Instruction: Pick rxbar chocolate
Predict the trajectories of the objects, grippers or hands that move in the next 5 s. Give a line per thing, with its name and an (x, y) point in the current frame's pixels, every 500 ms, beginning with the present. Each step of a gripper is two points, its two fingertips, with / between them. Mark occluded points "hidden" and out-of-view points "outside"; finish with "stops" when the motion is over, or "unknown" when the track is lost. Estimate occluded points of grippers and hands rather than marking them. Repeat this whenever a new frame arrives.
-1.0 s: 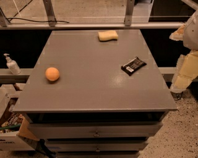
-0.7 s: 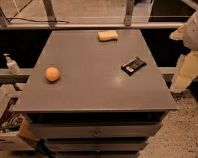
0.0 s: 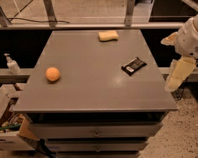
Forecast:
black rxbar chocolate bar: (134, 66) (134, 66) (134, 66) (134, 66) (134, 66) (134, 66) (134, 66) (136, 64) (139, 61) (141, 59) (141, 57)
robot gripper: (169, 90)/(161, 42) (159, 86)/(153, 43) (149, 82)/(144, 43) (144, 80)/(140, 44) (140, 78)/(137, 45) (139, 77)/(136, 48) (139, 77)/(136, 56) (141, 70)/(138, 58) (142, 64)/(141, 60) (145, 63)/(144, 59) (146, 61)/(145, 57)

